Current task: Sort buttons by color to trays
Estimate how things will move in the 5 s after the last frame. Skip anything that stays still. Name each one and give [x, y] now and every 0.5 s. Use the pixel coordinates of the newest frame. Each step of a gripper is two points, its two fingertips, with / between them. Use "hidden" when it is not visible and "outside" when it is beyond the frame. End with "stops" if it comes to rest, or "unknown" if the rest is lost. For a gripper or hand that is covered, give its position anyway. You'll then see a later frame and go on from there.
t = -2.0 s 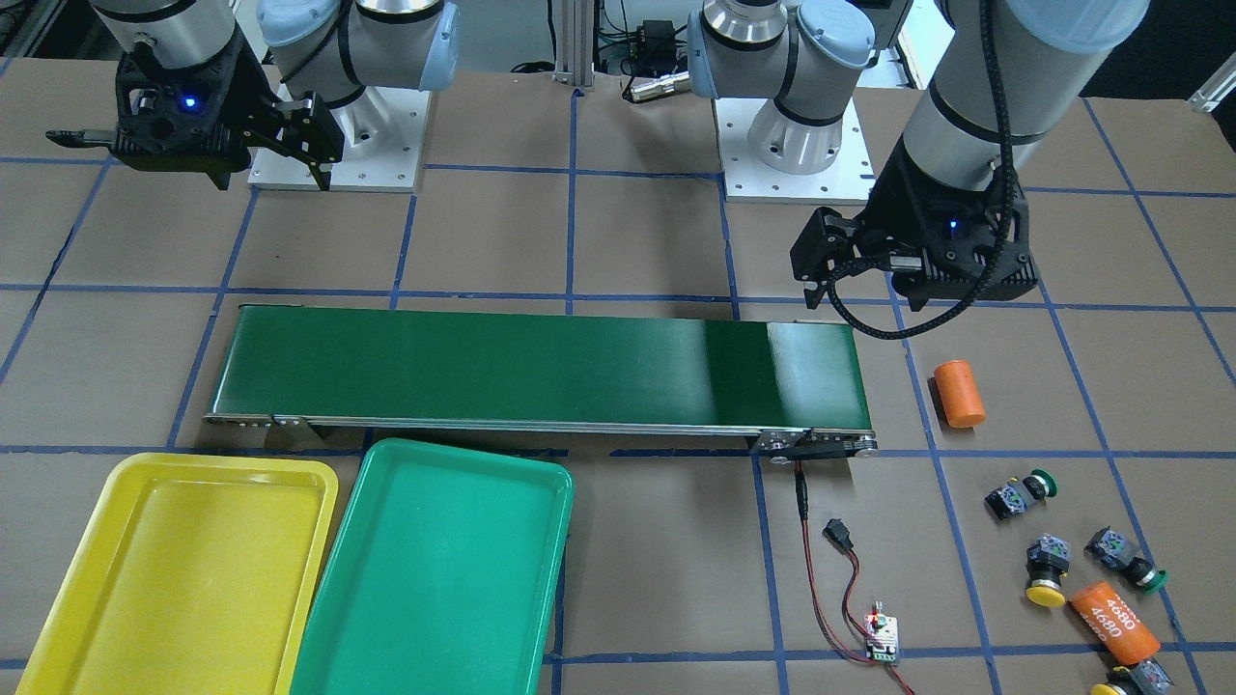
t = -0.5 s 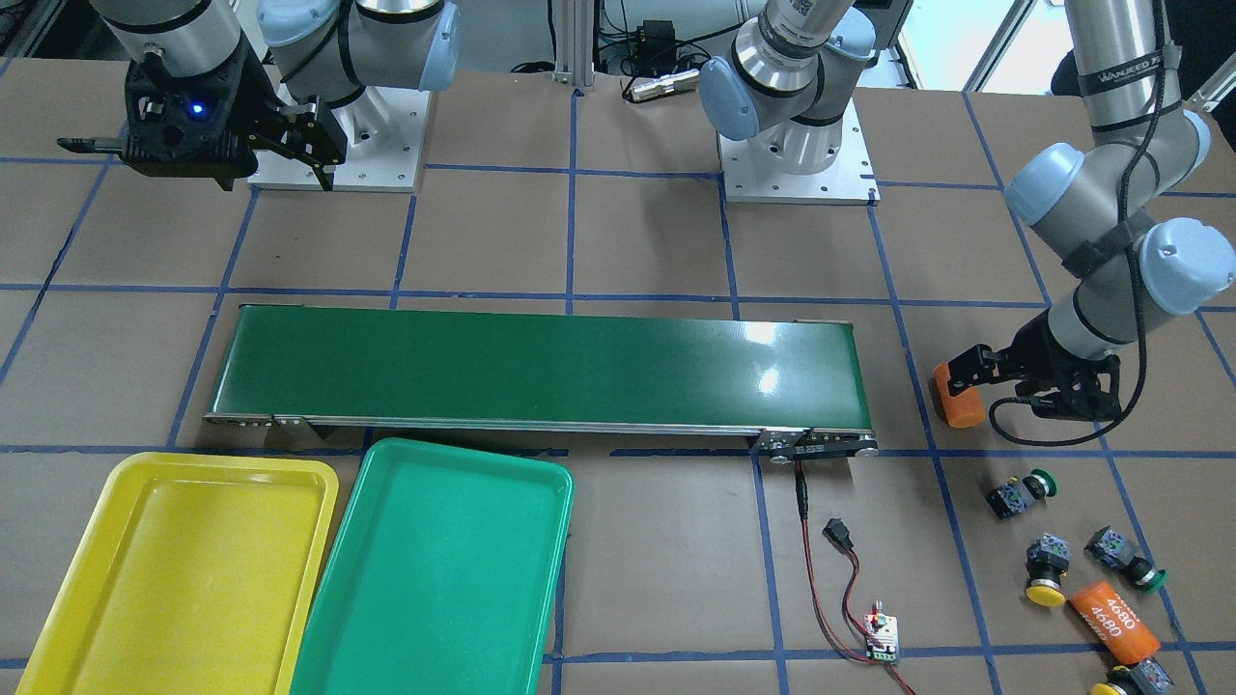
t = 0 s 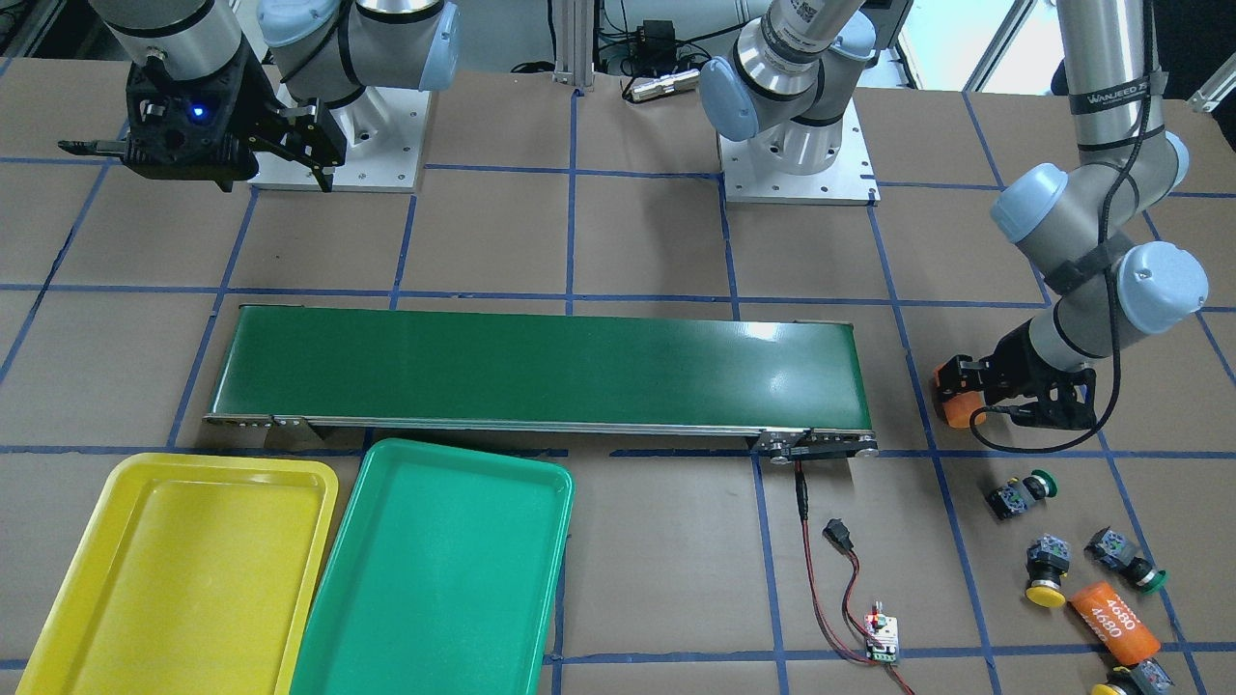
plain orange cylinder: [958, 394] [917, 382] [877, 370] [841, 361] [818, 363] [794, 364] [775, 368] [760, 374] [746, 376] [733, 374] [719, 373]
robot's left gripper: [982, 399]/[938, 396] [976, 393]/[945, 396] [906, 371]/[878, 386] [830, 341]/[809, 365] [806, 330]/[789, 358] [804, 349]/[788, 377] [830, 341]/[795, 389] [972, 401]/[913, 423] [1049, 494]/[980, 470] [1055, 522]/[996, 478] [1025, 510]/[989, 480]

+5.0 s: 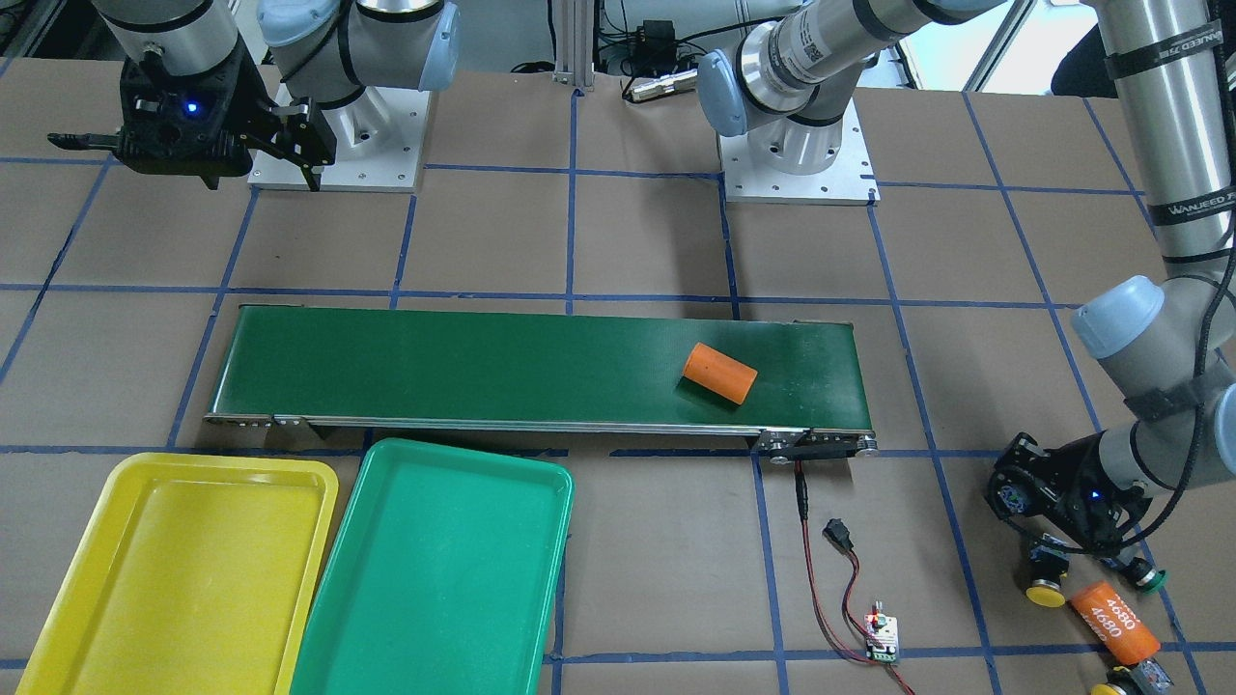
plain orange cylinder: [718, 373] [704, 372] [690, 371] [676, 371] [663, 371] [649, 370] [635, 369] [620, 369] [606, 369] [596, 369] [578, 368]
green push button: [1020, 494] [954, 450] [889, 406] [824, 363] [807, 364] [790, 364] [774, 363] [760, 363] [747, 363] [737, 363] [720, 363]
yellow push button: [1047, 571] [1047, 571] [1047, 571] [1047, 571] [1047, 571] [1047, 571] [1047, 571] [1047, 571] [1047, 571] [1045, 569] [998, 509]
robot's left gripper: [1024, 509]/[990, 481] [1016, 466]/[986, 454] [929, 389]/[898, 390] [834, 360]/[803, 367] [813, 369]/[783, 375] [862, 373]/[798, 387] [1010, 448]/[933, 446] [1083, 537]/[1009, 531] [1078, 559]/[1010, 557] [1061, 561]/[1007, 558] [1032, 541]/[1002, 539]
robot's right gripper: [315, 187]/[223, 185] [313, 189]/[220, 186] [307, 195]/[212, 192] [294, 207]/[197, 203] [297, 209]/[201, 205] [297, 209]/[202, 205] [300, 209]/[205, 205] stops

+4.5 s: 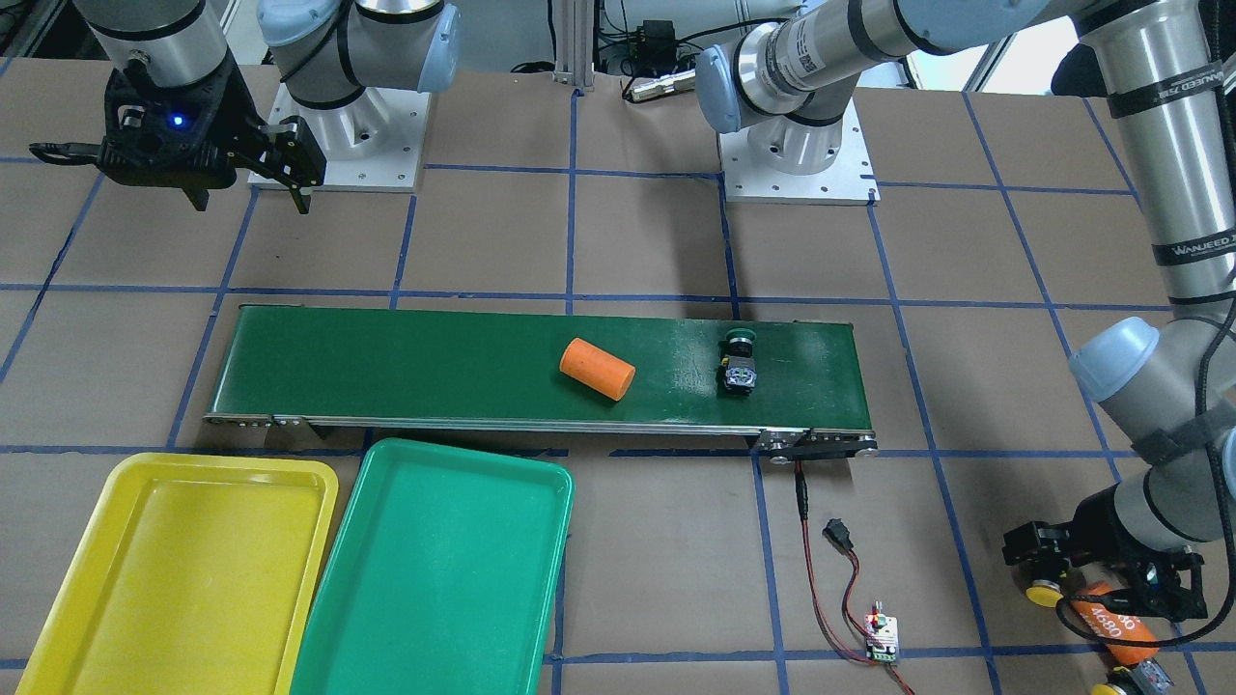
plain orange cylinder: [597, 369] [578, 368] [561, 367] [546, 367] [533, 366] [520, 362] [508, 358] [495, 355] [481, 355] [467, 355] [453, 355]
green push button: [738, 363] [720, 363] [703, 363] [689, 362] [675, 361] [661, 361] [647, 361] [633, 361] [620, 361] [606, 361] [593, 360]
yellow push button: [1047, 571] [1000, 512] [950, 452] [869, 398] [801, 357] [788, 364] [775, 371] [762, 376] [748, 376] [735, 376] [722, 376]
orange cylinder with white print: [1114, 622] [1114, 622] [1114, 622] [1114, 622] [1114, 622] [1114, 622] [1114, 622] [1114, 622] [1114, 622] [1113, 620] [1081, 572]
robot's left gripper: [1062, 560]/[1007, 558] [1033, 543]/[1004, 541] [955, 440]/[927, 440] [838, 352]/[809, 355] [810, 348]/[782, 352] [822, 361]/[774, 368] [940, 388]/[873, 399] [1104, 463]/[1043, 482] [1176, 576]/[1115, 596] [1149, 601]/[1092, 620] [1123, 614]/[1084, 627]

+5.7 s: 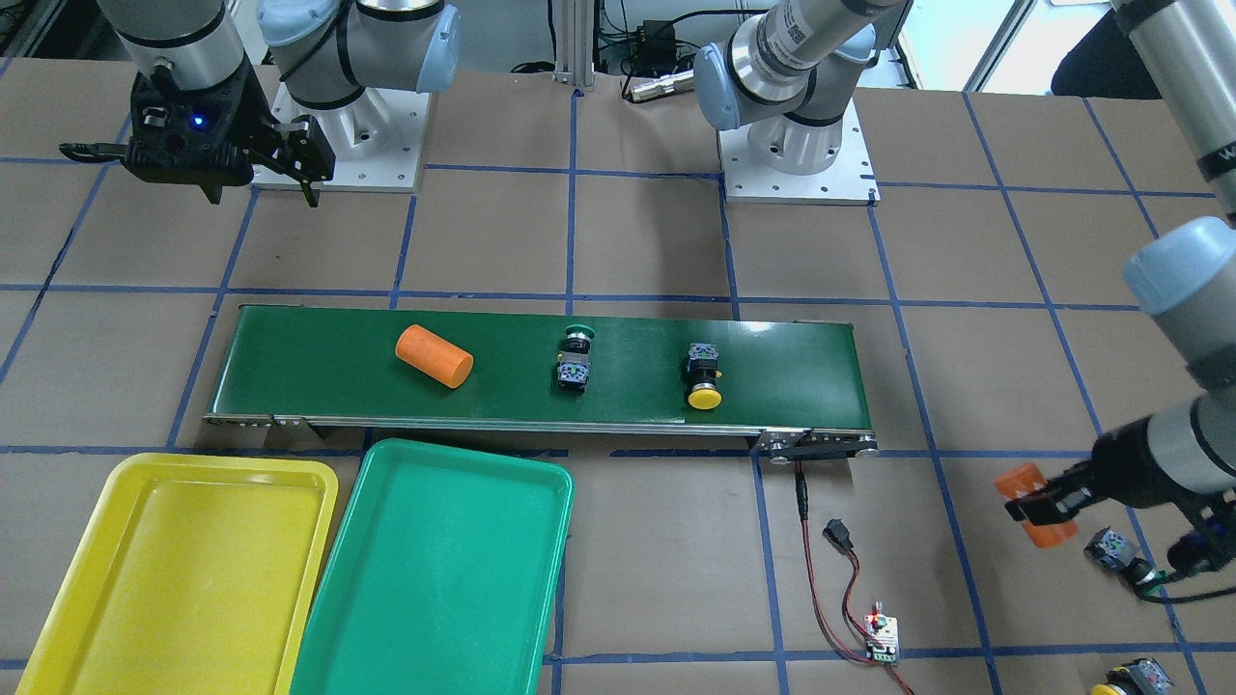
plain orange cylinder: [435, 355] [426, 355] [410, 354] [393, 354] [378, 353] [363, 352] [349, 351] [335, 350] [321, 349] [305, 348] [289, 346]
green push button: [574, 359] [565, 359] [549, 358] [534, 358] [519, 357] [504, 357] [491, 358] [477, 358] [462, 366] [435, 426] [408, 486]
yellow push button: [703, 376] [694, 376] [679, 376] [663, 375] [648, 375] [634, 375] [620, 375] [605, 375] [591, 374] [577, 374] [563, 373]
orange cylinder with white print: [1035, 504] [959, 433] [897, 401] [837, 374] [798, 361] [783, 364] [768, 365] [754, 365] [740, 365] [726, 365] [711, 365]
robot's left gripper: [1040, 496]/[1013, 515] [919, 387]/[900, 414] [822, 339]/[807, 370] [802, 337]/[788, 368] [828, 331]/[802, 386] [900, 363]/[855, 414] [1055, 430]/[996, 466] [1131, 493]/[1074, 525] [1146, 530]/[1095, 561] [1129, 535]/[1081, 565] [1113, 546]/[1090, 559]
robot's right gripper: [313, 203]/[224, 199] [298, 214]/[211, 207] [320, 226]/[240, 216] [340, 240]/[260, 229] [419, 290]/[341, 278] [484, 323]/[413, 304] [507, 342]/[438, 325] [506, 356]/[442, 342] [483, 357]/[454, 350] [473, 385]/[441, 378] [415, 466]/[378, 461]

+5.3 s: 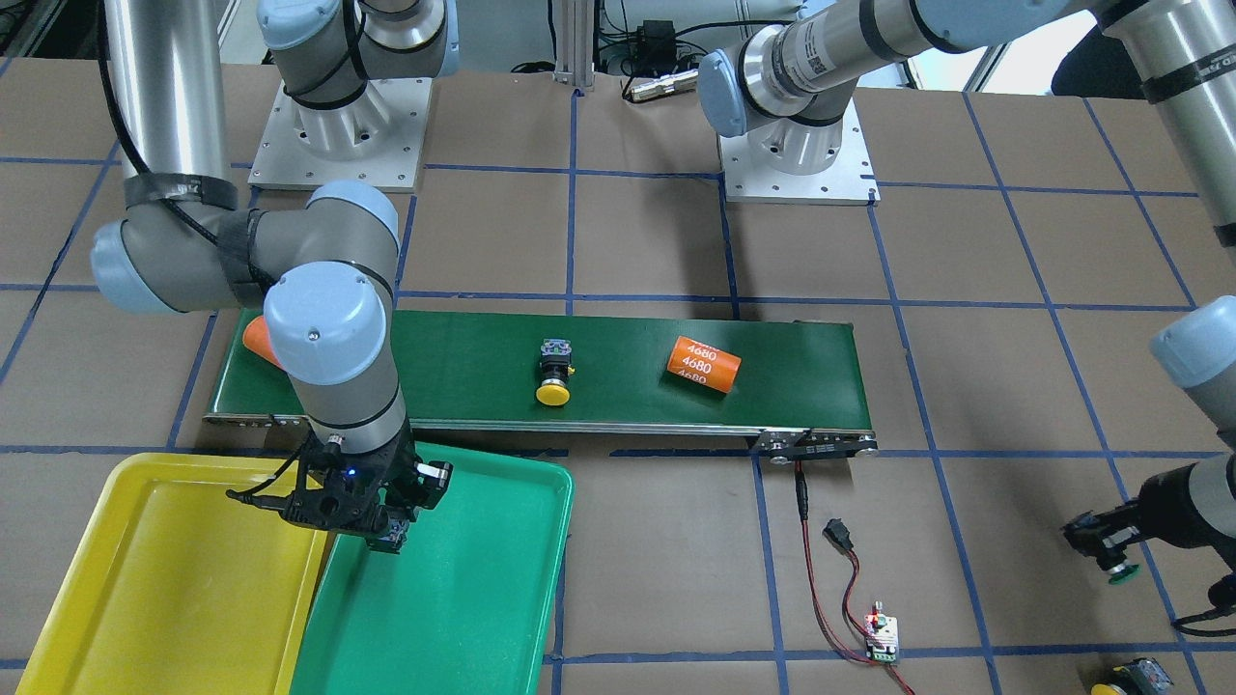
plain orange cylinder: [280, 346] [265, 346] [250, 347] [233, 350] [210, 359] [186, 356] [163, 333] [139, 311] [130, 300] stops
yellow push button: [554, 373] [539, 372] [524, 371] [510, 371] [497, 371] [483, 371] [469, 371] [455, 371] [443, 372] [387, 400] [298, 448]
orange cylinder with white print: [703, 365] [689, 364] [675, 363] [661, 363] [649, 362] [635, 361] [620, 361] [604, 361] [589, 361] [575, 361] [561, 360]
green push button: [1103, 548] [993, 489] [882, 430] [801, 386] [790, 378] [779, 372] [764, 372] [750, 371] [736, 371] [722, 371] [708, 371]
yellow push button: [1132, 683] [1132, 683] [1132, 683] [1132, 683] [1132, 683] [1132, 683] [1132, 683] [1132, 683] [1128, 682] [1103, 655] [1064, 609]
robot's left gripper: [1091, 526]/[1069, 540] [971, 453]/[944, 460] [842, 399]/[813, 398] [810, 364]/[781, 362] [837, 362]/[782, 359] [976, 462]/[899, 454] [1124, 592]/[1044, 561] [1188, 682]/[1108, 632] outside/[1090, 652] [1136, 688]/[1092, 657] [1109, 645]/[1074, 625]
robot's right gripper: [412, 508]/[377, 502] [422, 520]/[386, 514] [438, 468]/[357, 458] [411, 325]/[328, 310] [413, 308]/[333, 290] [449, 336]/[374, 323] [475, 353]/[403, 343] [487, 363]/[417, 354] [466, 361]/[431, 356] [442, 376]/[411, 371] [328, 428]/[292, 421]

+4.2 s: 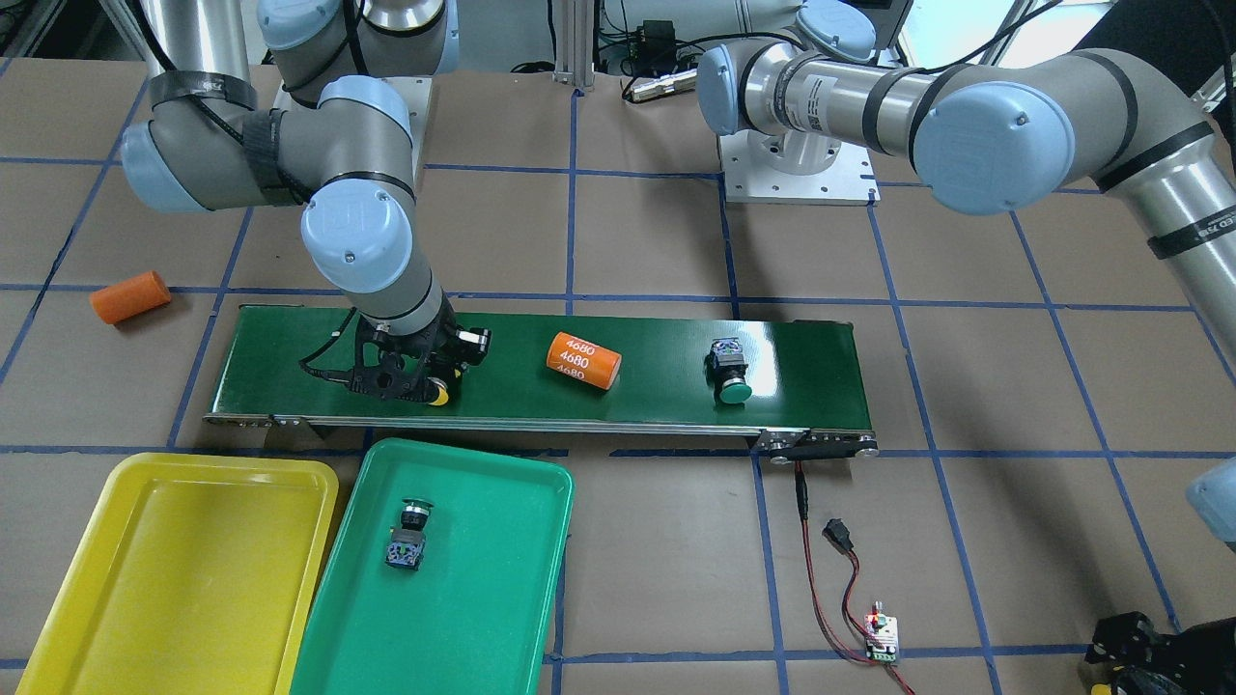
yellow push button: [438, 373] [350, 420] [261, 468] [198, 508] [201, 529] [204, 551] stops
orange cylinder with white print: [583, 361] [569, 360] [555, 360] [541, 359] [528, 358] [516, 357] [502, 357] [488, 357] [473, 357] [459, 356] [448, 355]
green push button: [730, 371] [716, 371] [702, 371] [688, 370] [675, 370] [663, 369] [649, 369] [636, 369] [623, 368] [609, 367] [599, 367]
yellow push button: [1126, 682] [1087, 635] [1048, 589] [1001, 542] [934, 491] [866, 441] [811, 397] [792, 374] [782, 368] [770, 367] [761, 367]
robot's left gripper: outside/[1090, 655] [1121, 668]/[1086, 645] [1092, 619]/[1056, 600] [1012, 522]/[977, 511] [940, 463]/[903, 460] [875, 422]/[840, 426] [818, 386]/[784, 389] [807, 361]/[774, 364] [803, 358]/[769, 361] [844, 360]/[774, 365] [879, 328]/[793, 331]
robot's right gripper: [461, 363]/[431, 358] [404, 398]/[371, 391] [280, 449]/[243, 443] [230, 495]/[192, 492] [220, 524]/[184, 521] [240, 509]/[158, 503] [258, 474]/[170, 471] [260, 449]/[171, 444] [264, 442]/[176, 437] [265, 421]/[176, 417] [272, 323]/[181, 317]

